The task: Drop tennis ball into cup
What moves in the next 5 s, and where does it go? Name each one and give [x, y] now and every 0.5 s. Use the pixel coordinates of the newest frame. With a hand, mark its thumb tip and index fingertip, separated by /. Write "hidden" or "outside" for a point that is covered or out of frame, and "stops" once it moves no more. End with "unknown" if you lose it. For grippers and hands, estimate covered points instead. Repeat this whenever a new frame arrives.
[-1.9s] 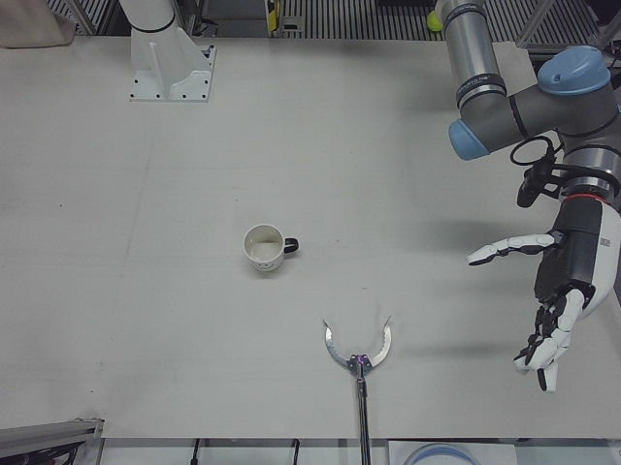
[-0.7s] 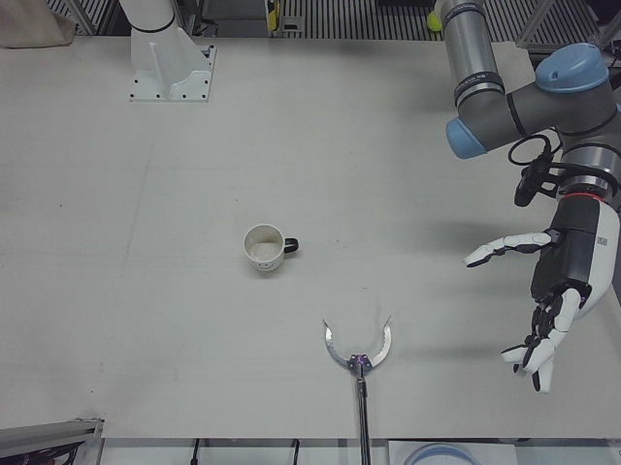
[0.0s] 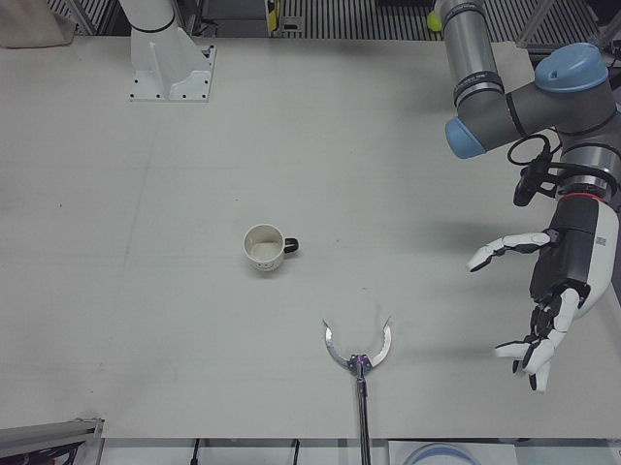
yellow tennis ball: [437, 21] [437, 21] [436, 20] [435, 20] hidden hidden hidden hidden [526, 268] [534, 267] [538, 267]
five-fingered robot hand: [468, 269]/[527, 373] [463, 264]/[520, 370] [465, 264]/[521, 368] [467, 265]/[521, 367] [466, 259]/[528, 370] [464, 251]/[538, 375] [462, 244]/[545, 378] [462, 244]/[543, 377] [465, 246]/[538, 367] [489, 258]/[511, 306] [501, 264]/[497, 277]
human hand on the left: outside outside outside [431, 24]/[430, 11] outside outside outside outside [532, 295]/[506, 306] [537, 295]/[504, 301] outside

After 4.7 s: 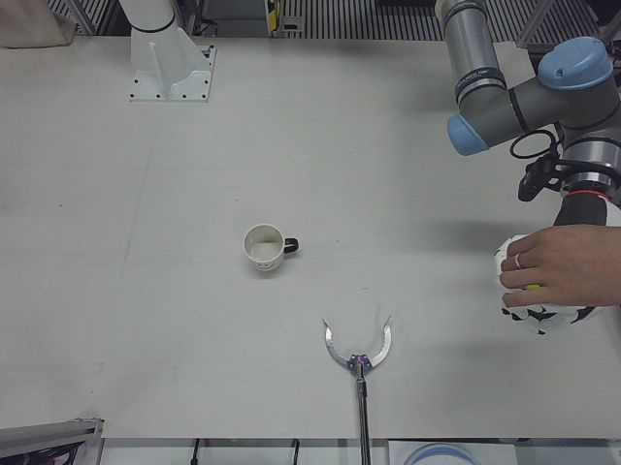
yellow tennis ball: [538, 266] [538, 267] [513, 265] [472, 262] [338, 240] [355, 245] [371, 251] [429, 260] [459, 264] stops
five-fingered robot hand: [501, 264]/[498, 277] [501, 264]/[497, 276] [479, 263]/[471, 273] [442, 260]/[429, 267] [320, 233]/[302, 239] [337, 239]/[320, 244] [354, 245]/[338, 250] [407, 255]/[394, 262] [435, 260]/[422, 268] stops

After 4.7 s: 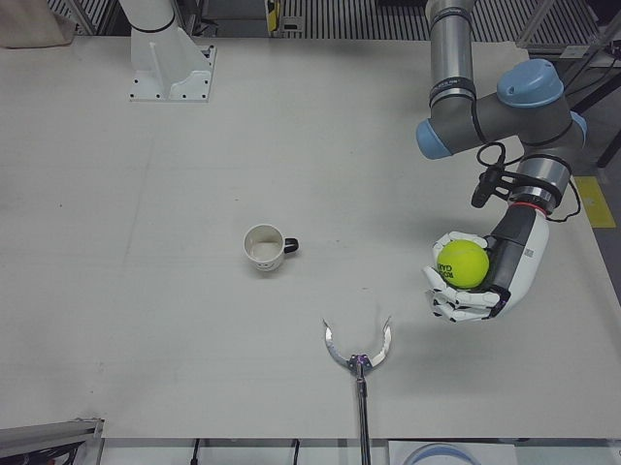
yellow tennis ball: [463, 264] [459, 262] [402, 245] [345, 228] [302, 214] [294, 208] [284, 205] [270, 209] [256, 214] [252, 224] [259, 240]
five-fingered robot hand: [437, 260]/[424, 268] [433, 258]/[419, 267] [382, 239]/[364, 247] [331, 220]/[309, 228] [293, 205]/[269, 212] [286, 199]/[263, 205] [278, 196]/[256, 201] [265, 200]/[239, 210] [252, 204]/[223, 219] [243, 207]/[212, 239] [240, 209]/[208, 272]

